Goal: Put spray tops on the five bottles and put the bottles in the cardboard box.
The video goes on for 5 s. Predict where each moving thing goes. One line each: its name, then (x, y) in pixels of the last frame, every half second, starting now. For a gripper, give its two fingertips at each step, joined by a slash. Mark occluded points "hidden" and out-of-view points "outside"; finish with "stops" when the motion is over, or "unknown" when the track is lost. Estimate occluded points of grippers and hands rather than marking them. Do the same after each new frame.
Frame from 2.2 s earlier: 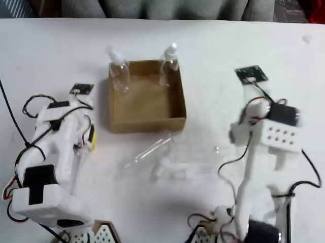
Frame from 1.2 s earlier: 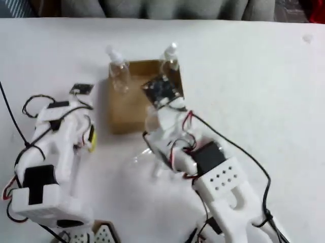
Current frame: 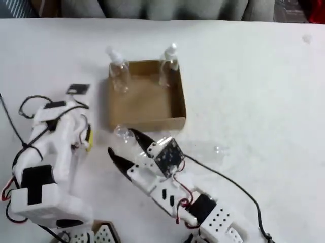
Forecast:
clear plastic bottle: (129, 144) (127, 151) (123, 155) (122, 156) (117, 166) (115, 170) (115, 170) (115, 170) (115, 171) (122, 164) (134, 150)
white spray top: hidden hidden (3, 78) (9, 76) (41, 86) (57, 98) (66, 110) (76, 125) (92, 143) (108, 140) (125, 127)
left gripper: (88, 151)/(77, 149) (54, 116)/(43, 121) (21, 78)/(9, 89) (25, 65)/(3, 81) (59, 78)/(32, 86) (74, 92)/(49, 96) (82, 104)/(58, 108) (90, 121)/(68, 123) (107, 140)/(86, 137) (105, 142)/(84, 138) (88, 141)/(65, 140)
right gripper: (109, 148)/(129, 129) (107, 155)/(126, 134) (103, 160)/(121, 139) (102, 161)/(120, 140) (99, 174)/(113, 150) (97, 178)/(110, 154) (97, 178)/(110, 154) (97, 179)/(109, 155) (97, 179)/(109, 155) (104, 169)/(118, 146) (117, 151)/(134, 132)

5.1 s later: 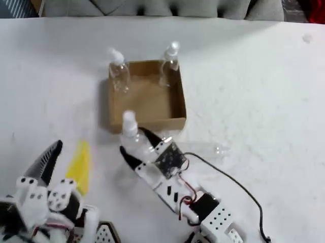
clear plastic bottle: (138, 147) (156, 120) (152, 110) (150, 122) (156, 115) (161, 108) (161, 94) (167, 84) (166, 84) (170, 84) (171, 86)
white spray top: (129, 123) (167, 89) (171, 78) (165, 88) (171, 86) (177, 83) (172, 65) (176, 56) (172, 58) (176, 58) (175, 60)
left gripper: (83, 140)/(60, 140) (104, 133)/(99, 132) (165, 167)/(163, 162) (160, 152)/(154, 145) (128, 140)/(122, 137) (95, 129)/(89, 129) (74, 126)/(69, 127) stops
right gripper: (121, 146)/(139, 128) (144, 112)/(171, 107) (142, 99)/(172, 98) (138, 111)/(167, 104) (144, 105)/(174, 98) (150, 99)/(180, 91) (149, 83)/(177, 77) (155, 73)/(182, 69) (154, 75)/(181, 70) (159, 76)/(185, 71) (159, 78)/(184, 72)

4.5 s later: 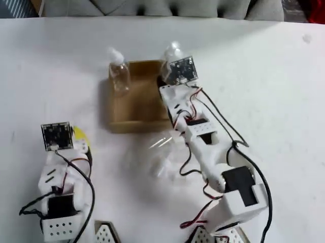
white spray top: (176, 58) (175, 60) (175, 60) (176, 60) hidden hidden hidden (175, 68) stops
right gripper: (159, 76)/(185, 71) (159, 78)/(184, 72) (159, 78)/(184, 72) (159, 78)/(184, 72) (159, 78)/(185, 72) (159, 79)/(188, 71) (158, 79)/(190, 71) (159, 78)/(195, 69) (159, 86)/(198, 74) (168, 118)/(206, 104) (172, 148)/(195, 128)

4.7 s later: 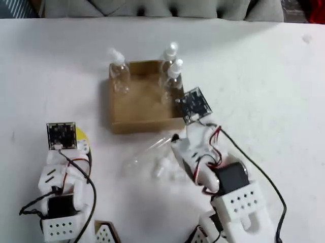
clear plastic bottle: (151, 153) (151, 153) (151, 153) (151, 153) (151, 153) (141, 159) (133, 163) (127, 165) (120, 167) stops
left gripper: (75, 127)/(70, 127) (75, 128)/(70, 128) (76, 129)/(70, 129) (76, 129)/(70, 129) (76, 129)/(70, 129) (76, 129)/(70, 129) (76, 129)/(70, 129) (74, 142)/(67, 141) (71, 158)/(64, 156) (115, 175)/(102, 162) (133, 180)/(107, 157)
right gripper: (175, 135)/(210, 120) (170, 157)/(185, 133) (166, 180)/(159, 146) (172, 161)/(177, 138) (178, 144)/(192, 132) (169, 150)/(182, 137) (155, 161)/(168, 148) (178, 164)/(192, 152) (211, 165)/(225, 155) stops

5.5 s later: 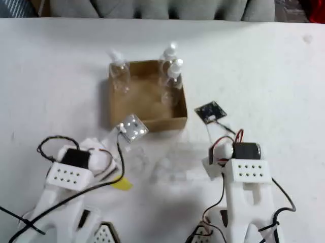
clear plastic bottle: (120, 167) (120, 167) (106, 153) (92, 140) (76, 130) (41, 127) (8, 133) (15, 128) (24, 129) (32, 134) (38, 135)
cardboard box: (148, 97) (148, 97) (146, 95) (145, 93) stops
clear bottle with spray top: (119, 72) (119, 72) (120, 69) (121, 65) (122, 63) stops
left gripper: (133, 187)/(106, 159) (126, 186)/(105, 160) (106, 177)/(87, 154) (85, 167)/(68, 147) (64, 161)/(51, 143) (43, 156)/(27, 150) (18, 142)/(5, 151) (39, 141)/(22, 150) (40, 148)/(25, 145) (24, 152)/(23, 136) (26, 151)/(33, 135)

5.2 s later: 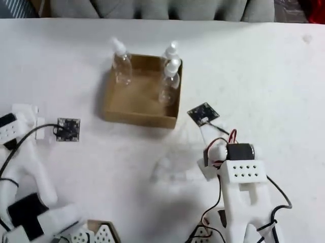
clear plastic bottle: (41, 135) (40, 130) (45, 133) (55, 151) (62, 155) stops
left gripper: (29, 152)/(37, 136) (35, 153)/(35, 137) (54, 161)/(34, 144) (76, 154)/(41, 144) (76, 138)/(43, 144) (79, 133)/(43, 141) (79, 155)/(46, 141) (77, 159)/(44, 141) (80, 155)/(49, 140) (82, 153)/(50, 139) (83, 151)/(52, 137)
right gripper: (208, 167)/(222, 156) (208, 167)/(222, 156) (207, 168)/(221, 157) (207, 168)/(221, 157) (219, 167)/(234, 158) (227, 177)/(243, 171) (225, 178)/(241, 172) stops

